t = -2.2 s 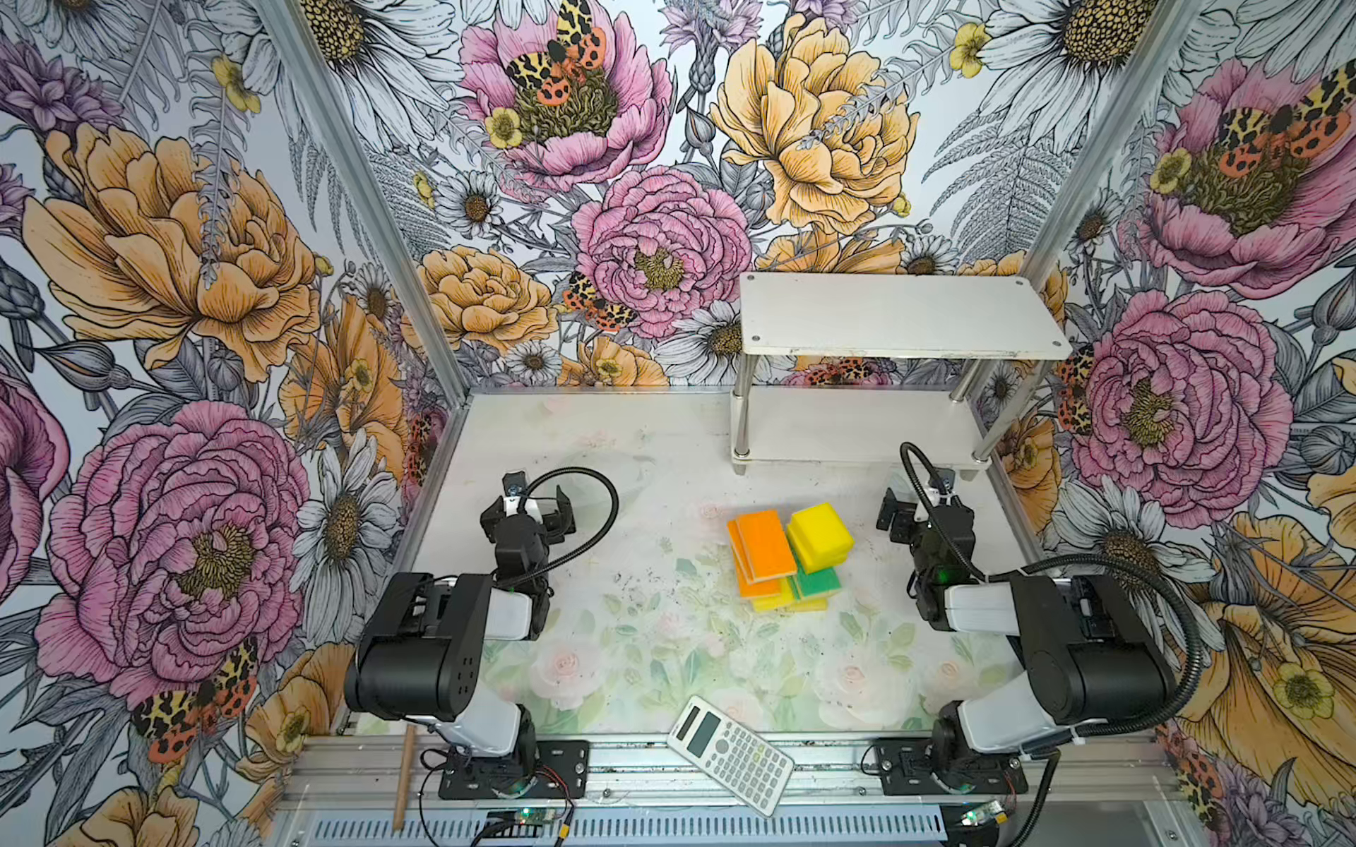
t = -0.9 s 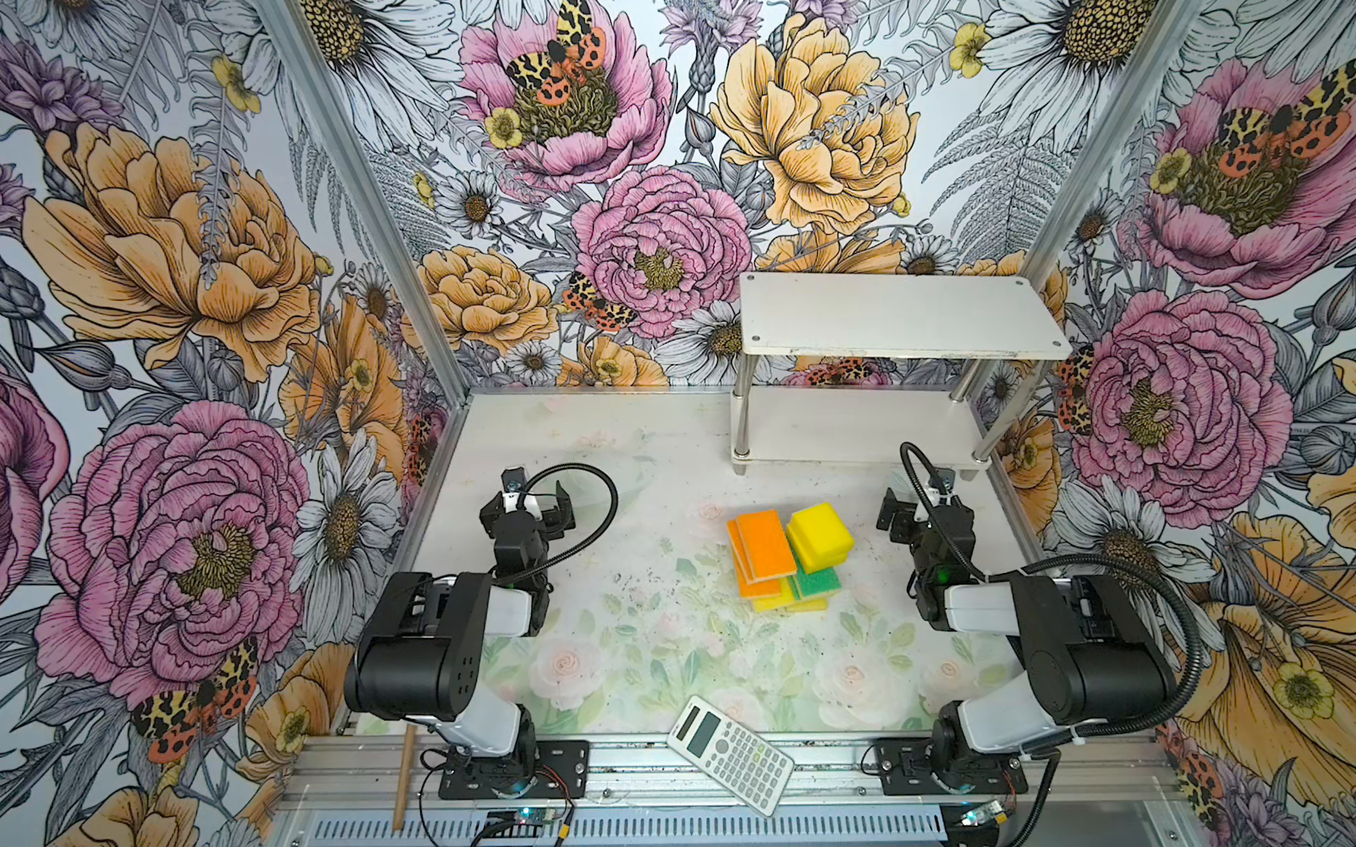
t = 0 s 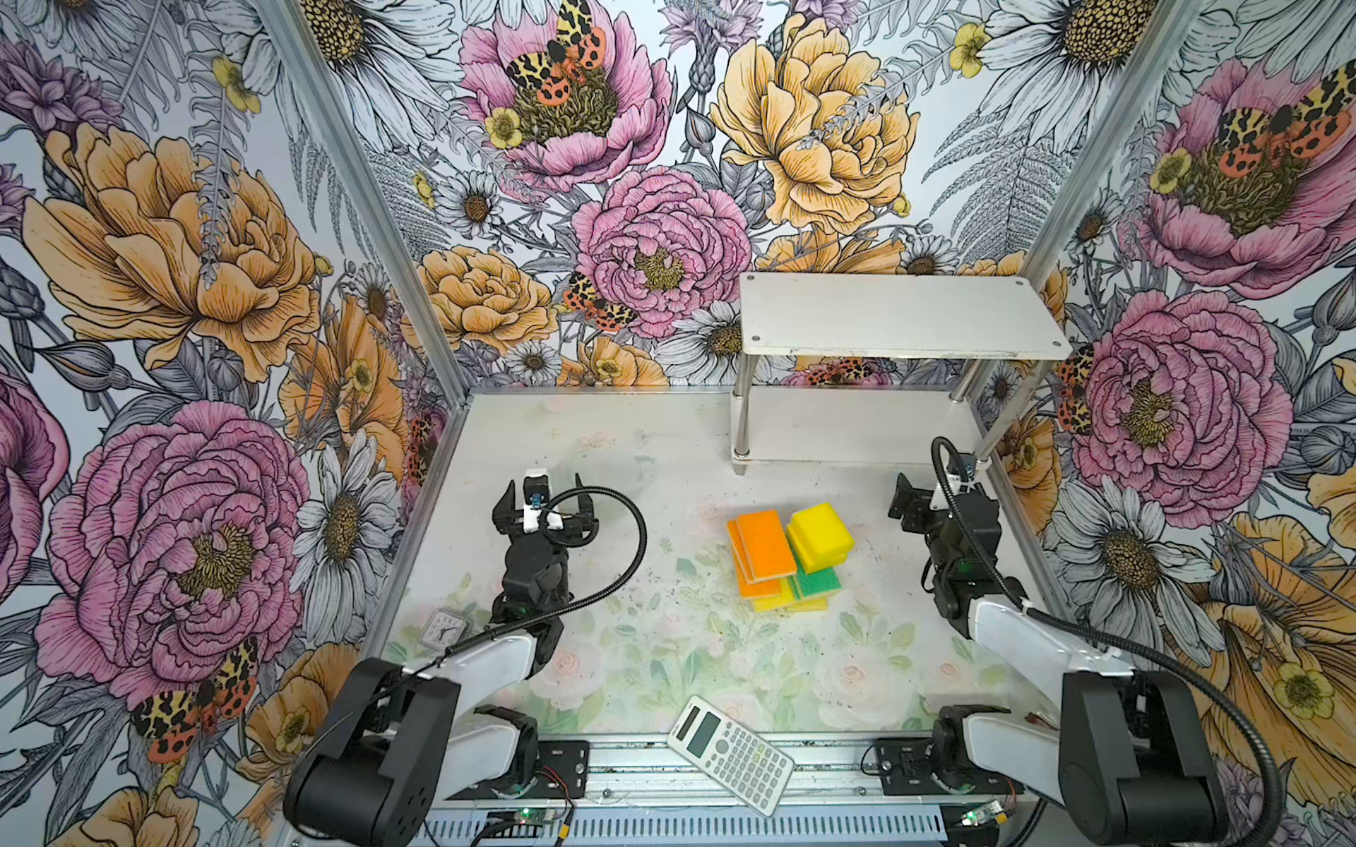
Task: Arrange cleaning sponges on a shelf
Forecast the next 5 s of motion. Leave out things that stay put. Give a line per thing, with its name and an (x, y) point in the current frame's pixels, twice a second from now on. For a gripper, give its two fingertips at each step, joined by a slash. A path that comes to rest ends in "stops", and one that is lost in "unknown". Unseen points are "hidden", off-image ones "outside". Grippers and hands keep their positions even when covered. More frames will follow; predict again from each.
yellow sponge: (822, 531) (822, 531) (822, 531) (822, 531) (822, 531) (822, 531) (822, 531) (822, 528) (828, 519) (850, 501) (889, 484)
robot's left gripper: (516, 482)/(577, 477) (502, 493)/(562, 478) (545, 505)/(596, 487) (591, 511)/(635, 489) (603, 509)/(646, 486) (609, 518)/(653, 495) (610, 520)/(654, 497) (612, 522)/(656, 499) (613, 523)/(657, 501) (617, 524)/(660, 501) (625, 520)/(667, 497)
robot's right gripper: (900, 477)/(955, 485) (866, 483)/(911, 487) (834, 496)/(870, 498) (817, 519)/(856, 518) (807, 534)/(850, 528) (801, 540)/(844, 532) (801, 543)/(840, 533) (810, 540)/(836, 533) (814, 533)/(836, 527) (839, 506)/(860, 504) (880, 487)/(900, 489)

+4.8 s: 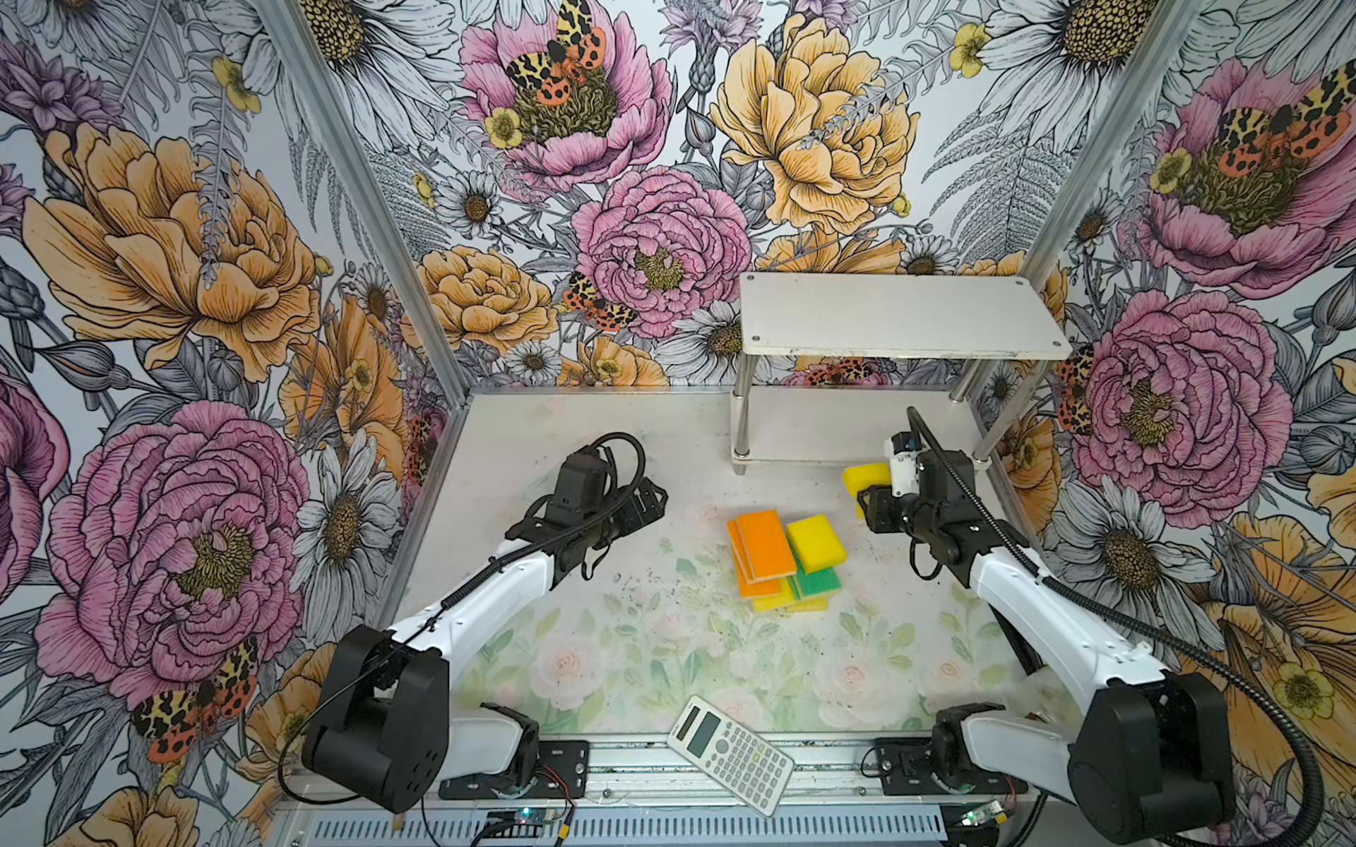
yellow sponge: (871, 491) (915, 474) (928, 453) (936, 440) (945, 430) (943, 426) (940, 433) stops
robot's left gripper: (624, 518)/(666, 496) (623, 516)/(664, 493) (620, 511)/(659, 486) (626, 495)/(664, 470) (632, 488)/(670, 464) stops
robot's right gripper: (860, 496)/(882, 496) (904, 480)/(924, 485) (917, 458)/(935, 463) (925, 445)/(944, 450) (933, 431)/(952, 436) (931, 427)/(949, 434) (927, 435)/(946, 443) (923, 435)/(946, 446) (921, 433)/(949, 446) (918, 433)/(952, 446) (926, 420)/(964, 433)

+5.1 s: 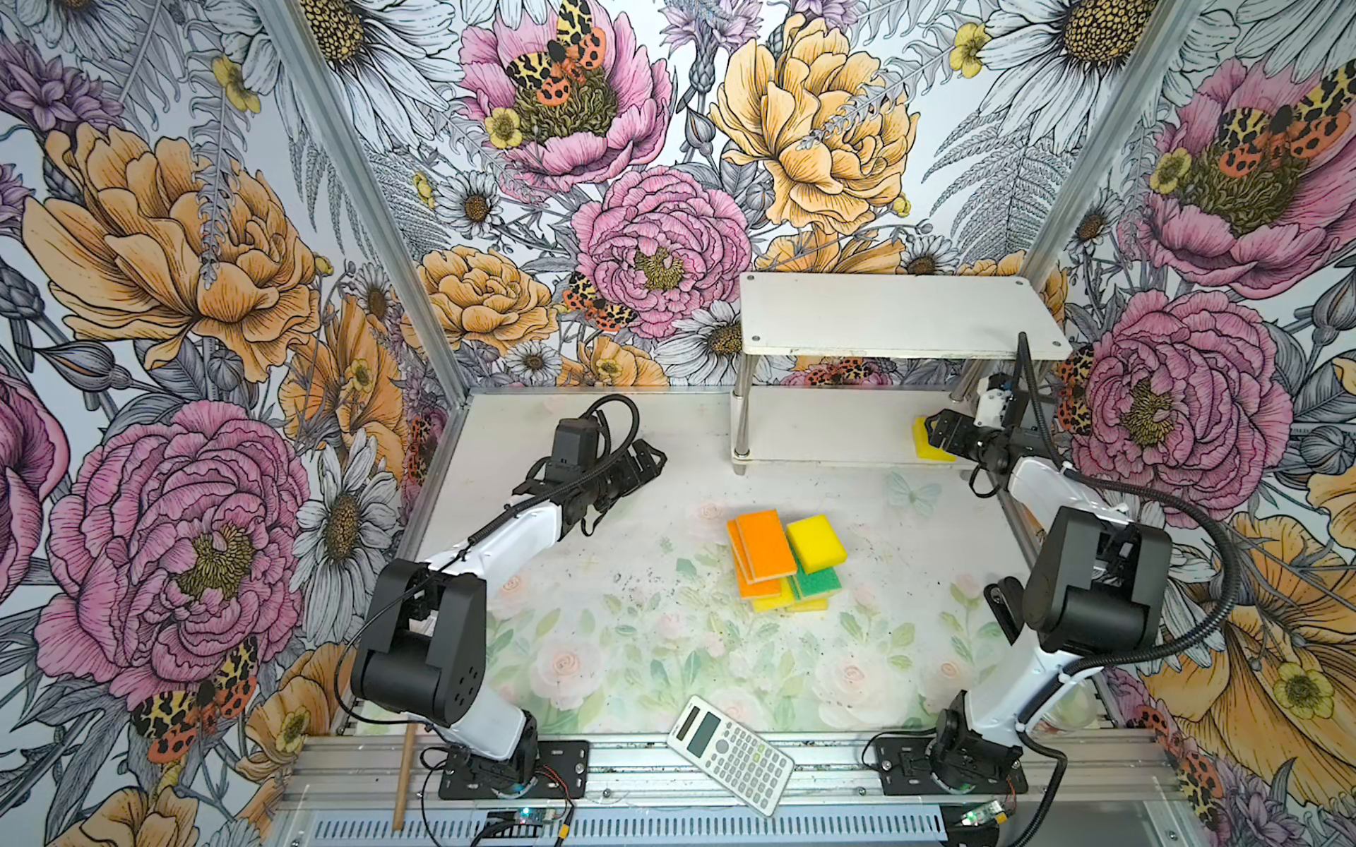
yellow sponge: (816, 542) (816, 542) (816, 542) (816, 542) (817, 542) (821, 540) (824, 540) (827, 538) (832, 537) (857, 532) (864, 538)
robot's left gripper: (628, 483)/(664, 458) (638, 496)/(671, 467) (635, 489)/(674, 467) (630, 507)/(669, 482) (632, 512)/(672, 487) stops
robot's right gripper: (926, 421)/(964, 434) (880, 448)/(917, 461) (821, 500)/(862, 507) (804, 531)/(844, 530) (799, 553)/(840, 545) (802, 554)/(842, 545) (809, 553)/(836, 547) (820, 550)/(828, 548) (829, 545)/(832, 545) (861, 536)/(863, 536) (859, 550)/(871, 549)

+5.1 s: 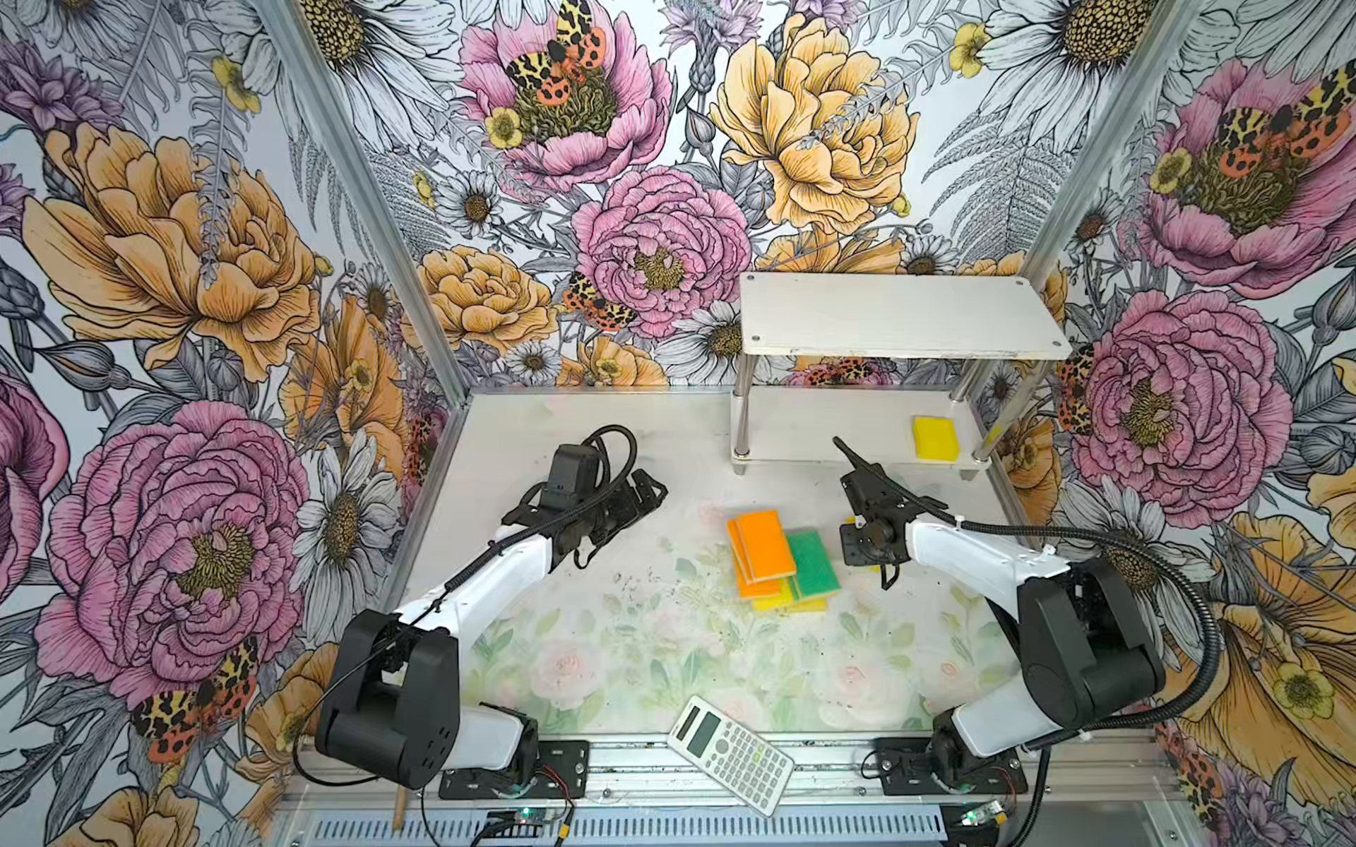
yellow sponge: (864, 540) (864, 546) (865, 551) (867, 551) (867, 551) (868, 551) (869, 545) (881, 505) (897, 457) (899, 445) (898, 437)
robot's right gripper: (857, 550)/(874, 548) (839, 552)/(885, 549) (841, 547)/(892, 550) (845, 544)/(900, 550) (843, 546)/(897, 554) (845, 557)/(889, 567) (853, 560)/(882, 567) (865, 520)/(892, 524) (889, 456)/(915, 460) (892, 444)/(916, 447) (885, 448)/(908, 450)

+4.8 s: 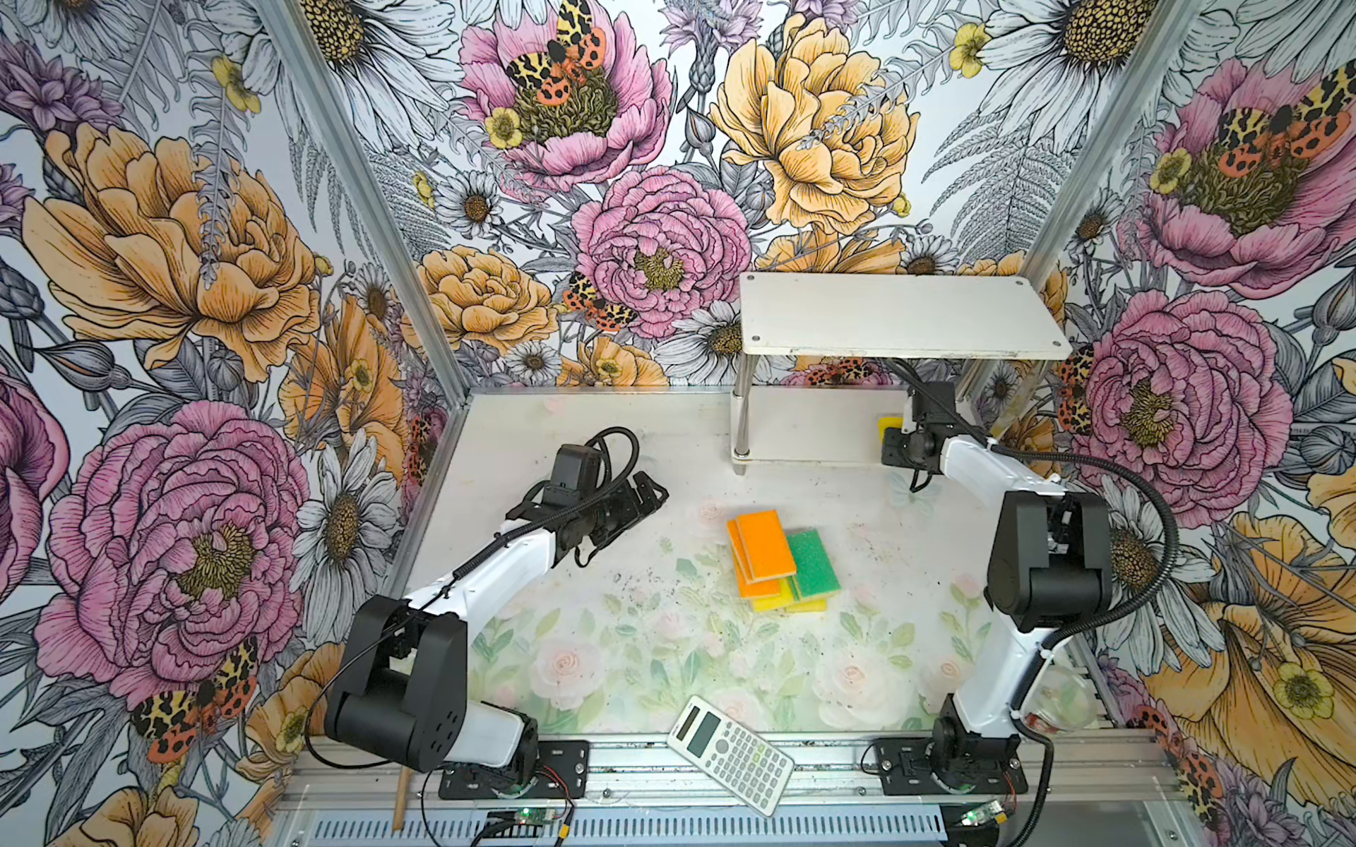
robot's left gripper: (628, 522)/(666, 494) (629, 520)/(667, 492) (630, 521)/(667, 493) (630, 521)/(668, 493) (630, 518)/(668, 491) (630, 518)/(668, 491) (633, 518)/(671, 491) (640, 519)/(678, 493) (647, 523)/(682, 495) stops
robot's right gripper: (887, 449)/(910, 451) (882, 446)/(906, 449) (878, 446)/(902, 448) (874, 445)/(905, 448) (870, 445)/(906, 448) (869, 448)/(917, 452) (866, 455)/(916, 462) (818, 493)/(862, 499) (810, 506)/(851, 511) (791, 522)/(830, 524) (770, 543)/(810, 539)

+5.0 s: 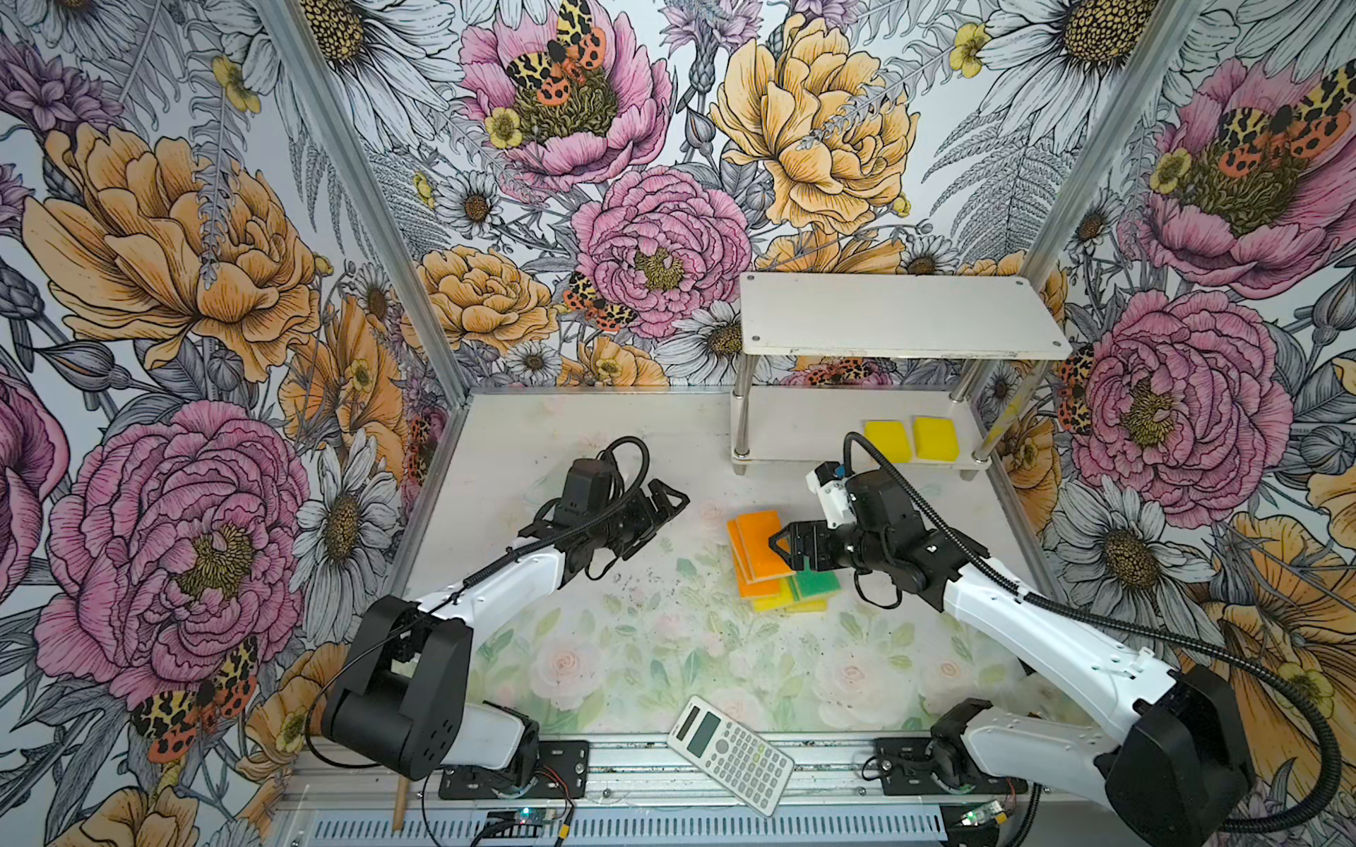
orange sponge: (765, 544) (765, 544) (765, 544) (764, 543) (763, 542) (768, 532) (796, 516) (815, 497) (829, 478) (839, 463) (841, 459)
robot's right gripper: (770, 543)/(810, 539) (748, 544)/(791, 536) (745, 552)/(788, 541) (747, 556)/(782, 545) (752, 552)/(780, 544) (759, 543)/(786, 535) (788, 526)/(816, 521) (810, 507)/(836, 505) (819, 485)/(845, 483) (829, 471)/(853, 472) (832, 462)/(855, 464)

